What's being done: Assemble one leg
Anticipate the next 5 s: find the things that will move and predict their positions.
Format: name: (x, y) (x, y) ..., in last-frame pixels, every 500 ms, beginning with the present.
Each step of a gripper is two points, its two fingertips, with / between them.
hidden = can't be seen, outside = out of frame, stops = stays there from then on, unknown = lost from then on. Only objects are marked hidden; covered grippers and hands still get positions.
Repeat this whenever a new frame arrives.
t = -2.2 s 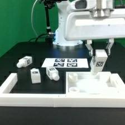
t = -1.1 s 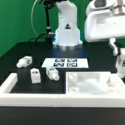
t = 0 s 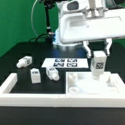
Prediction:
white table leg with markers: (98, 64) (113, 66) (111, 68) (112, 74) (114, 75) (114, 76) (113, 78) (112, 78) stops
gripper: (96, 58)/(106, 57) (108, 59)/(118, 57) (102, 59)/(113, 57) (107, 66)/(117, 65) (110, 66)/(120, 65) (108, 69)/(118, 68) (108, 70)/(118, 68) (102, 71)/(123, 69) (102, 71)/(124, 68) (102, 70)/outside (102, 70)/outside

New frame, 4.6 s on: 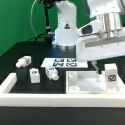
white table leg with markers: (112, 78) (112, 78) (112, 78) (112, 78) (112, 78) (111, 78) (108, 78) (110, 78) (114, 78) (117, 79) (117, 79)
gripper: (102, 70)/outside (102, 70)/outside (102, 74)/(124, 70) (97, 66)/(120, 62) (95, 70)/(119, 67) (95, 74)/(118, 72) (102, 73)/(112, 74) (108, 72)/(116, 75) (114, 71)/(117, 74) (111, 68)/(122, 73) (108, 68)/outside

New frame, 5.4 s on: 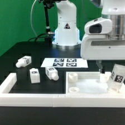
white table leg with markers: (117, 79) (115, 79) (113, 79) (113, 79) (112, 79) (110, 78) (108, 78) (112, 79) (112, 79) (111, 79) (111, 79)
gripper: (106, 73)/outside (111, 73)/(122, 74) (113, 73)/(122, 75) (119, 72)/(123, 76) (107, 72)/outside (96, 74)/(119, 75) (103, 74)/(113, 75) (108, 74)/(115, 77) (114, 73)/(116, 76) (108, 71)/outside (102, 74)/(124, 75)

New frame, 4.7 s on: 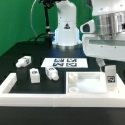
white table leg with markers: (111, 79) (111, 79) (113, 79) (115, 79) (114, 79) (114, 79) (114, 79) (112, 80) (113, 80) stops
gripper: (106, 72)/outside (103, 74)/outside (108, 74)/(118, 76) (113, 73)/(116, 76) (111, 72)/(120, 76) (105, 73)/outside (109, 76)/outside (110, 76)/(117, 78) (113, 76)/(117, 79) (106, 74)/outside (102, 76)/outside

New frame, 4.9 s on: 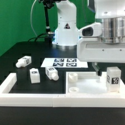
gripper: (102, 76)/outside (108, 76)/(122, 76) (111, 75)/(120, 77) (113, 75)/(118, 78) (105, 75)/(124, 79) (102, 76)/outside (103, 77)/(123, 77) (108, 77)/(118, 78) (109, 76)/(115, 78) (109, 75)/(112, 78) (112, 75)/(111, 79)

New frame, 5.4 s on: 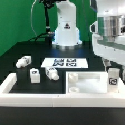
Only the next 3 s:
gripper: (111, 73)/(124, 79) (104, 75)/outside (109, 77)/(122, 79) (112, 76)/(117, 79) (115, 77)/(115, 80) (116, 76)/(115, 81) (120, 56)/(121, 60)

